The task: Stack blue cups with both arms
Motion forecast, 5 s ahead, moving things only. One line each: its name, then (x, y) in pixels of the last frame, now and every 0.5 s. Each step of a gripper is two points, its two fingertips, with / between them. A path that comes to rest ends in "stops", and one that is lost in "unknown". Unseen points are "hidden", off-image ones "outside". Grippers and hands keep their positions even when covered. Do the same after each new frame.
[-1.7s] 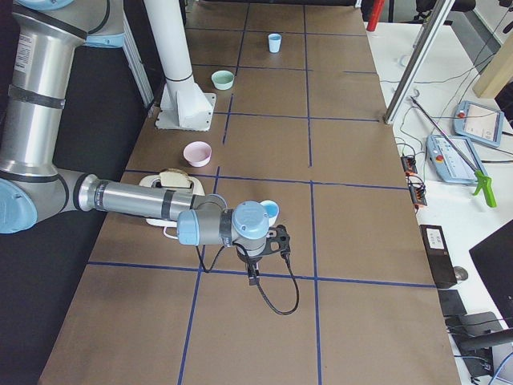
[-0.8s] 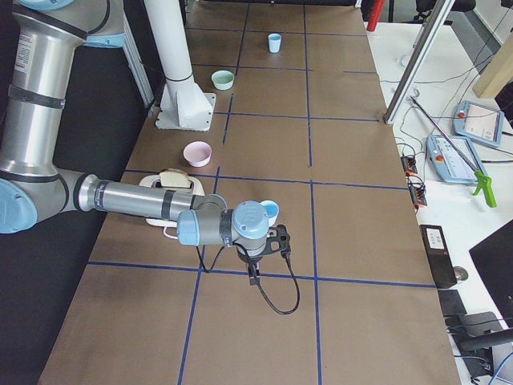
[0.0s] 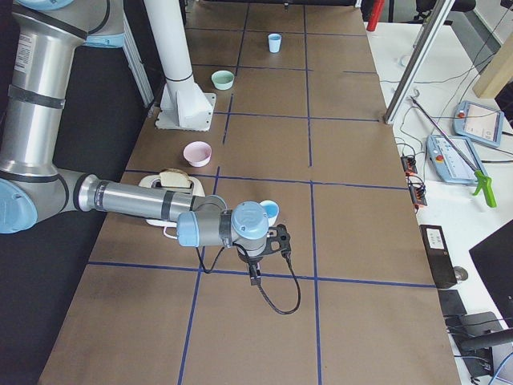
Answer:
light blue cup: (274, 43) (274, 43) (274, 43) (274, 43) (275, 43) (276, 43) (281, 58) (289, 80) (287, 97) (286, 108) (287, 108)
robot's left gripper: (291, 1)/(287, 8) (286, 19)/(283, 26) (282, 27)/(280, 34) (278, 32)/(277, 39) (278, 35)/(277, 40) (278, 38)/(278, 38) (286, 43)/(286, 44) (292, 74)/(292, 74) (291, 99)/(291, 100) (288, 102)/(288, 104) (294, 81)/(295, 90)

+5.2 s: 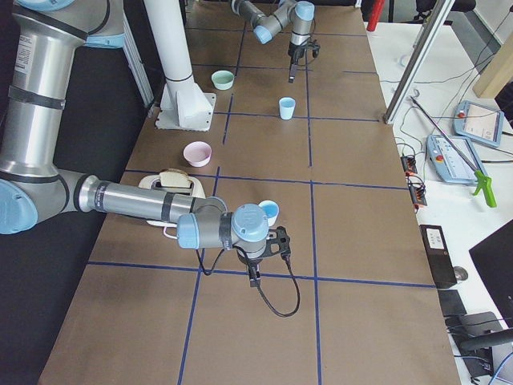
light blue cup: (269, 213) hidden hidden (269, 213) (269, 213) (269, 213) (268, 214) (267, 214) (273, 183) (280, 141) (286, 106)
robot's left gripper: (295, 71)/(294, 79) (298, 31)/(293, 38) outside outside stops
robot's right gripper: (249, 251)/(254, 279) (256, 248)/(261, 275) (269, 235)/(274, 261) (276, 214)/(279, 238) (274, 204)/(276, 226) (267, 213)/(268, 234) (264, 218)/(265, 235) (266, 224)/(266, 227) (274, 206)/(274, 207) (286, 154)/(286, 154) (284, 104)/(284, 105)

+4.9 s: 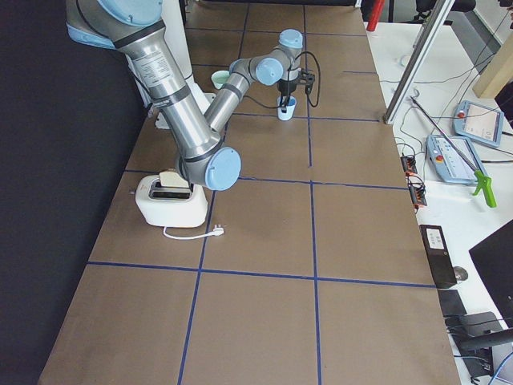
light blue cup: (286, 108) (286, 100) (286, 92) (287, 93) (288, 96) (287, 105) stops
robot's right gripper: (284, 113)/(284, 114) (284, 93)/(284, 94) (283, 96)/(283, 97) (284, 97)/(284, 98) (285, 98)/(285, 98) (287, 96)/(284, 103) (291, 95)/(287, 108) (301, 132)/(303, 149) (289, 194)/(298, 216) (252, 241)/(258, 268) (243, 248)/(247, 276)

